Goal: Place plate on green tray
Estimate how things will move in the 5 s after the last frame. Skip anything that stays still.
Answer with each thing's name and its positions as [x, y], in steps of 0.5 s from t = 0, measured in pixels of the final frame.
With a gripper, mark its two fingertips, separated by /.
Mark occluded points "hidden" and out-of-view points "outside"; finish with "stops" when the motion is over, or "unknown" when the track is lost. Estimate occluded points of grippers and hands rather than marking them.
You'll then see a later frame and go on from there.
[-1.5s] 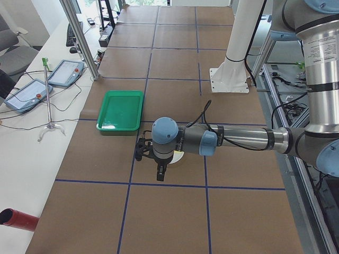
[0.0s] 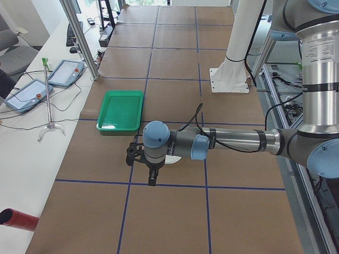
white plate with yellow utensil: [168, 150] [168, 150] [168, 150] [168, 150] [168, 150] [168, 150] [168, 150] [167, 149] [167, 149] [164, 142] [159, 131]
black robot gripper: [152, 185]/[153, 182] [153, 183]/[153, 179] [153, 181]/[154, 177] [154, 179]/[154, 175] [159, 177]/[160, 173] [164, 175]/[164, 170] [166, 172]/[166, 168] [167, 170]/[167, 167] [167, 168]/[167, 166] [164, 161]/[164, 158] [158, 149]/[159, 146]

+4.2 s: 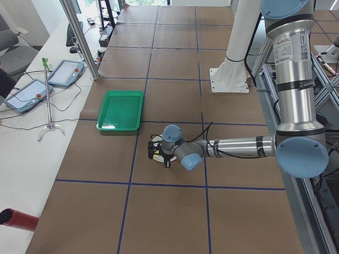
white plate with yellow utensil: [166, 148] [162, 137] [158, 126] hidden hidden hidden hidden hidden hidden hidden [125, 110]
black robot gripper: [167, 168]/[167, 165] [162, 156]/[162, 153] [156, 144]/[157, 141] [145, 135]/[146, 132] [131, 127]/[132, 125] [116, 120]/[117, 118] [114, 120]/[116, 118] [115, 121]/[117, 119] [117, 126]/[118, 124] [119, 137]/[120, 134] [121, 148]/[122, 145]

